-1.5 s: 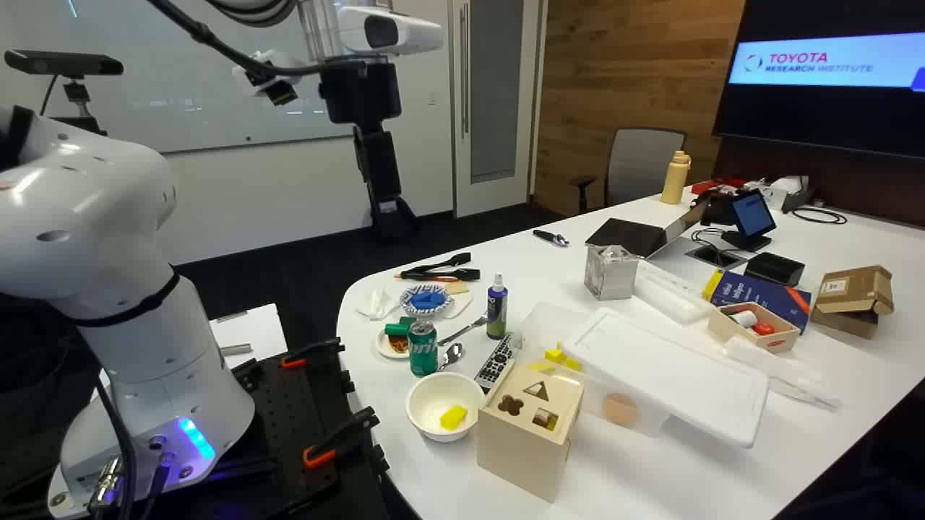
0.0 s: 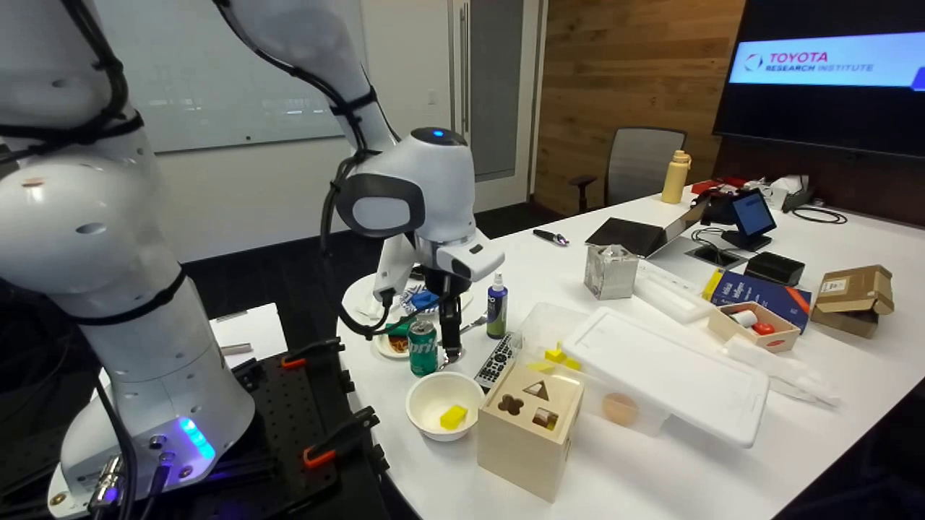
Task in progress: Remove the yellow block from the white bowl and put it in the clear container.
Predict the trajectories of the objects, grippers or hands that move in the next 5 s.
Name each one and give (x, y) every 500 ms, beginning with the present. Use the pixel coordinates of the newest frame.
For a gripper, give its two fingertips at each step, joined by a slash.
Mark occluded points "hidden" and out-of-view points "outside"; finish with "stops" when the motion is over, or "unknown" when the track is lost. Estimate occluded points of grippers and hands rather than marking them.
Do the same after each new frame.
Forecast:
yellow block: (452, 417) (452, 417) (452, 417) (454, 419) (446, 416) (435, 412) (425, 409) hidden hidden hidden (541, 367)
gripper: (455, 353)/(452, 318) (434, 379)/(441, 342) (437, 406)/(447, 368) (442, 431)/(452, 392) (446, 442)/(454, 409) (447, 436)/(453, 409) (417, 424)/(423, 400) (453, 384)/(452, 363) (536, 315)/(524, 299) (568, 306)/(552, 291) (561, 331)/(546, 314)

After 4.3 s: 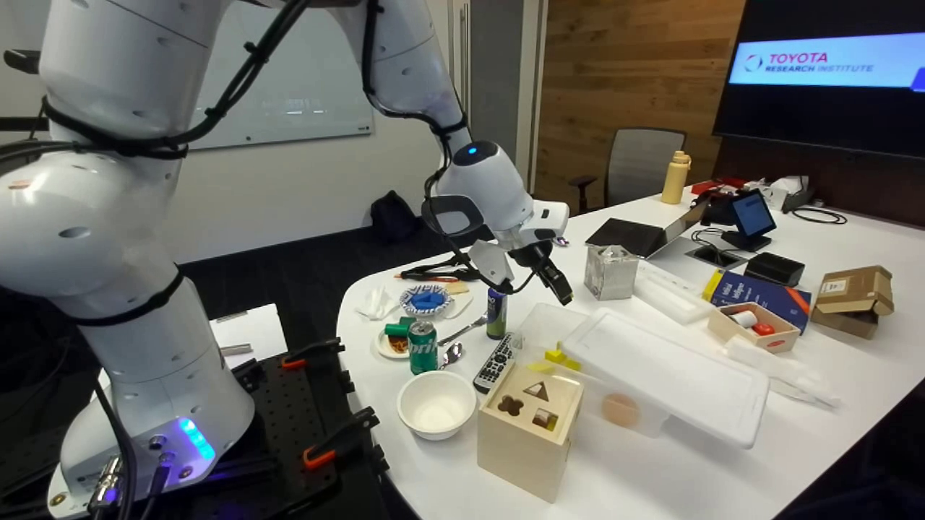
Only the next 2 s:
gripper: (566, 302)/(550, 286) (564, 322)/(548, 305) (560, 343)/(541, 318) (561, 328)/(541, 302) (555, 307)/(535, 281)

